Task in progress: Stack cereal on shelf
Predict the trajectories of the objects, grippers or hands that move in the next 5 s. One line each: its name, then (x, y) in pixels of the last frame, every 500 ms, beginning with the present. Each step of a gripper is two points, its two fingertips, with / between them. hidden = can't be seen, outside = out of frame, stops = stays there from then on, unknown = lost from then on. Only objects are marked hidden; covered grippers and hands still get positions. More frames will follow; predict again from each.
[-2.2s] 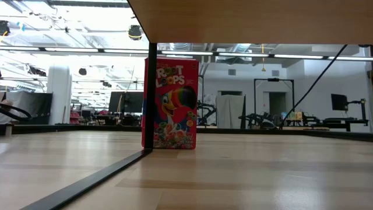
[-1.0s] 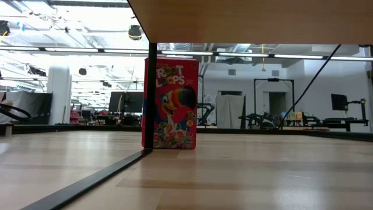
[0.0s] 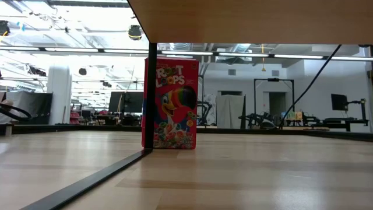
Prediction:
robot's right gripper: outside outside outside outside outside outside (185, 12)/(176, 30) (173, 32)/(165, 52) (172, 39)/(165, 57) (173, 37)/(164, 57) (177, 52)/(169, 71)

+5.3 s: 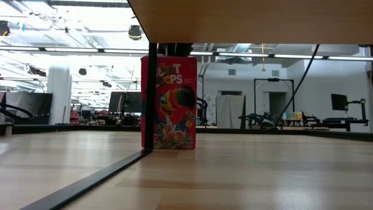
red Froot Loops cereal box: (169, 103) (167, 105) (167, 106) (175, 120) (181, 132) (181, 132) (181, 132) (180, 127) (178, 120) (175, 130) (175, 130)
robot's left gripper: outside outside outside outside outside outside (145, 61)/(148, 50) (163, 95)/(163, 95) (154, 121)/(154, 121) (152, 124)/(152, 124) (149, 94)/(149, 94)
robot's right gripper: (179, 61)/(171, 78) (174, 67)/(168, 80) (175, 73)/(172, 82) (177, 72)/(174, 79) (176, 62)/(176, 65) (210, 49)/(206, 58) outside/(230, 5) outside outside/(229, 0) (213, 9)/(212, 14) (197, 48)/(197, 52)

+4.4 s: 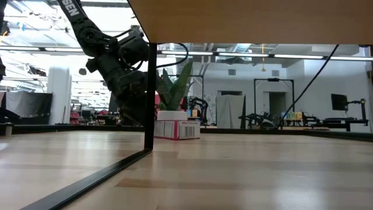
red Froot Loops cereal box: (175, 130) (175, 130) (175, 130) (175, 130) (176, 130) (177, 130) (178, 130) (182, 130) (185, 130) stops
robot's left gripper: (151, 124)/(151, 124) (151, 102)/(151, 102) (143, 91)/(143, 91) (140, 96)/(140, 96) (139, 97)/(139, 97) (139, 97)/(139, 97) (151, 106)/(151, 106) (151, 111)/(151, 111) (147, 116)/(147, 116) (149, 114)/(149, 114) (172, 112)/(172, 112)
robot's right gripper: (215, 0)/(214, 6) (193, 35)/(192, 40) (190, 86)/(190, 86) (188, 121)/(188, 121) (192, 125)/(192, 126) (192, 100)/(193, 100) (201, 109)/(201, 109) (195, 121)/(195, 122) (206, 133)/(207, 133) stops

